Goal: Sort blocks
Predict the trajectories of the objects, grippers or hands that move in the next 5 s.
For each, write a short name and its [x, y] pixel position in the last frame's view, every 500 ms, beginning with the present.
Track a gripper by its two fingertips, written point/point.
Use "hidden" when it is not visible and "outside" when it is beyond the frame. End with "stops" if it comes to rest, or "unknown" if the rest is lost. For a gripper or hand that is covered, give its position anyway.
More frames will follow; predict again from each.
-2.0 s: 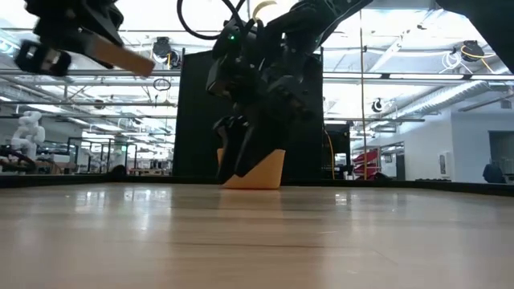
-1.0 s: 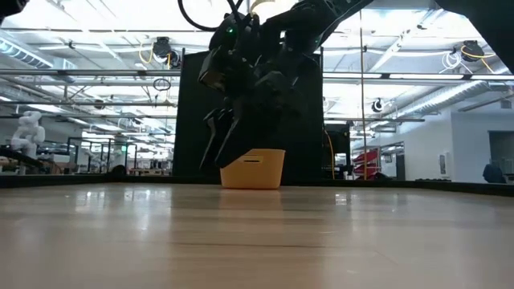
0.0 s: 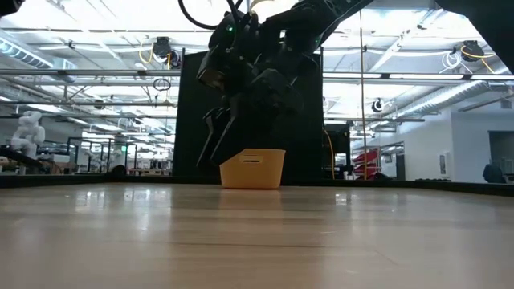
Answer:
robot's left gripper: outside outside outside outside outside outside outside outside outside [136, 30]/outside outside
robot's right gripper: [213, 162]/[201, 166] [212, 162]/[201, 166] [212, 162]/[201, 166] [212, 162]/[201, 166] [211, 161]/[201, 166] [206, 158]/[196, 162] [203, 156]/[194, 161] [203, 155]/[193, 160] [203, 122]/[195, 130] [234, 83]/[227, 95] [271, 28]/[265, 43]

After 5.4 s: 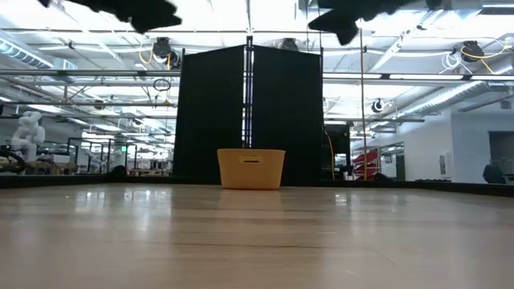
robot's left gripper: [183, 19]/[179, 8] [143, 9]/outside [154, 39]/[149, 22] [155, 52]/[149, 37] [155, 49]/[151, 36] [155, 48]/[152, 35] [155, 49]/[152, 36] [155, 49]/[152, 36] [155, 60]/[152, 46] [154, 84]/[151, 71] [146, 79]/[145, 65]
robot's right gripper: [311, 7]/[305, 24] [330, 15]/[324, 33] [329, 43]/[328, 47] [352, 83]/[352, 83] [368, 100]/[368, 100] [374, 104]/[374, 105] [377, 129]/[377, 129] [382, 115]/[382, 115] [386, 114]/[386, 114] [387, 113]/[387, 113] [391, 91]/[391, 91]

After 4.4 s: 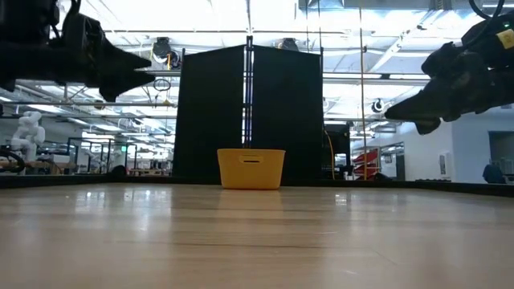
robot's left gripper: [155, 76]/[151, 63] [148, 81]/[147, 66] [142, 98]/[145, 87] [139, 102]/[145, 93] stops
robot's right gripper: [386, 114]/[386, 114] [391, 98]/[391, 98] [409, 72]/[409, 72] stops

